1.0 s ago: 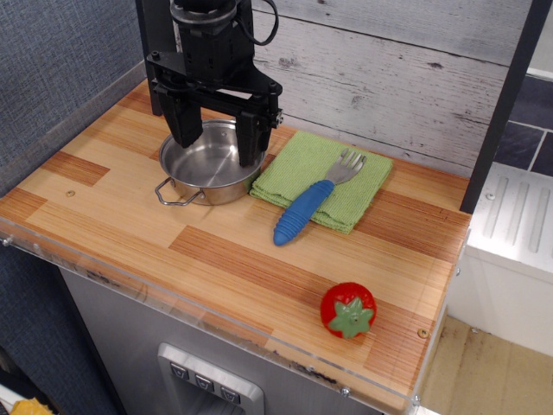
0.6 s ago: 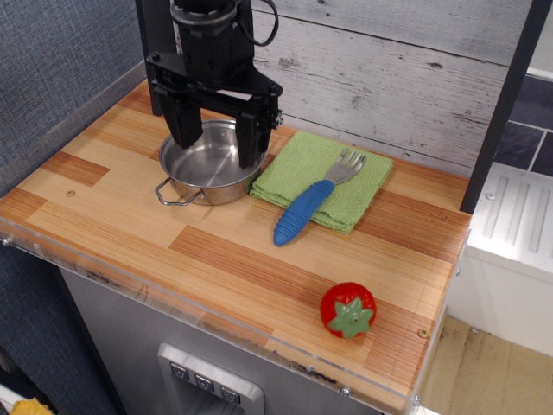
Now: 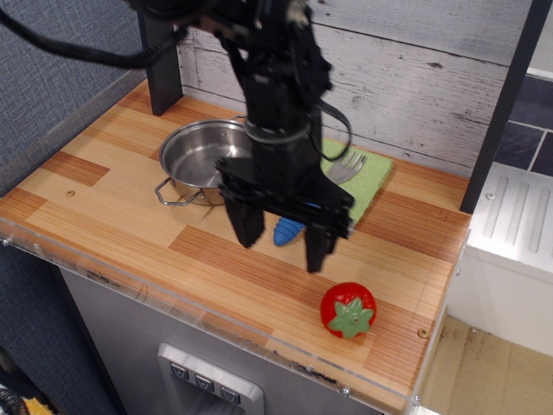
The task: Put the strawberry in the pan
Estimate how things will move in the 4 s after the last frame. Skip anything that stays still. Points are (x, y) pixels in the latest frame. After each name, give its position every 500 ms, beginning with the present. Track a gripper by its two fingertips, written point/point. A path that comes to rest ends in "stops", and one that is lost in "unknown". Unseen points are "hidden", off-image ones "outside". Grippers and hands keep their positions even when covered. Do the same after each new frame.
red toy strawberry: (348, 310) (348, 310) (348, 310) (335, 304) (299, 242) (227, 97) (184, 112) (192, 157) (203, 157)
black robot gripper: (248, 246)/(314, 271) (282, 270)/(350, 299) (294, 296)/(361, 330) (293, 315)/(358, 350) (269, 265)/(325, 286) (200, 128)/(253, 135) (160, 139)/(206, 146) (171, 154)/(221, 163) (162, 113)/(222, 126)

